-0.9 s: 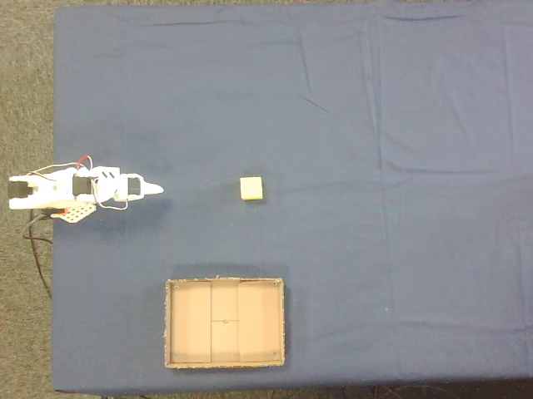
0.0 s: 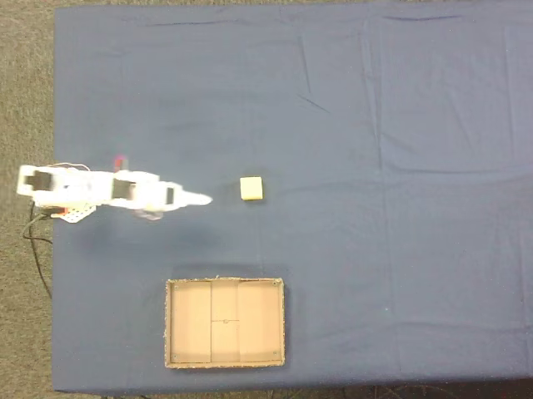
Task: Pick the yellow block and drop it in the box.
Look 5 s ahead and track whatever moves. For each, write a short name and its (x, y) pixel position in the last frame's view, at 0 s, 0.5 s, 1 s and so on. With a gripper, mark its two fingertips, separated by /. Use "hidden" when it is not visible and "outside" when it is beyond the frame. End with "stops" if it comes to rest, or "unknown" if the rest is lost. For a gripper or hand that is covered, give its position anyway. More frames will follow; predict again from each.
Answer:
yellow block: (251, 188) (251, 188) (251, 188) (253, 187) (216, 236) (212, 319) (224, 320) (227, 316) stops
gripper: (188, 203)/(208, 200) (232, 193)/(256, 185) (238, 191)/(260, 185) (241, 190)/(255, 186) (209, 237)/(221, 236) (200, 335)/(212, 338) (203, 307)/(233, 310) (168, 184)/(168, 184) (163, 190)/(163, 190) stops

